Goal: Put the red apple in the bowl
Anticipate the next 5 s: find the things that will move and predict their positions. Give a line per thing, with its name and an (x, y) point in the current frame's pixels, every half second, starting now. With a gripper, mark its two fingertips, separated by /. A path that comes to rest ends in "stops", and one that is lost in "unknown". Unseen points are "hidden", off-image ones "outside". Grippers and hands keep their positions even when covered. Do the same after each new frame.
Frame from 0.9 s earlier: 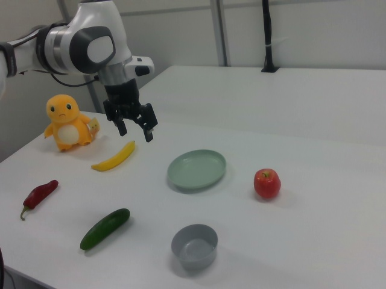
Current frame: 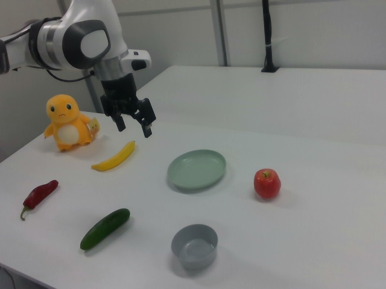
red apple: (267, 184) (267, 184) (267, 184) (267, 184) (267, 184) (267, 184) (266, 182) (260, 176) (253, 169) (244, 170) (225, 197)
gripper: (149, 136)/(125, 130) (150, 139)/(126, 133) (189, 142)/(166, 135) (234, 156)/(211, 149) (266, 164)/(243, 156) (272, 177)/(249, 170) (281, 182)/(257, 176) (282, 183)/(264, 180) (284, 162)/(266, 159) (248, 166)/(228, 162) (208, 193)/(185, 192)

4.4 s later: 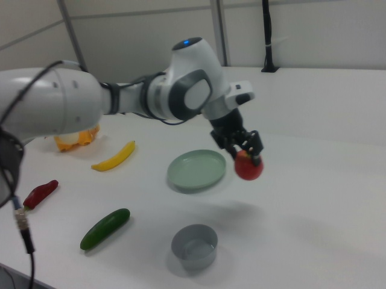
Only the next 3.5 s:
red apple: (249, 164) (229, 191) (209, 218) (189, 244) (191, 241) stops
gripper: (259, 163)/(240, 160) (211, 186)/(188, 184) (207, 215)/(184, 214) (212, 217)/(181, 216) (211, 190)/(182, 187) (171, 152)/(147, 146) (153, 160)/(131, 153) (154, 160)/(132, 154)

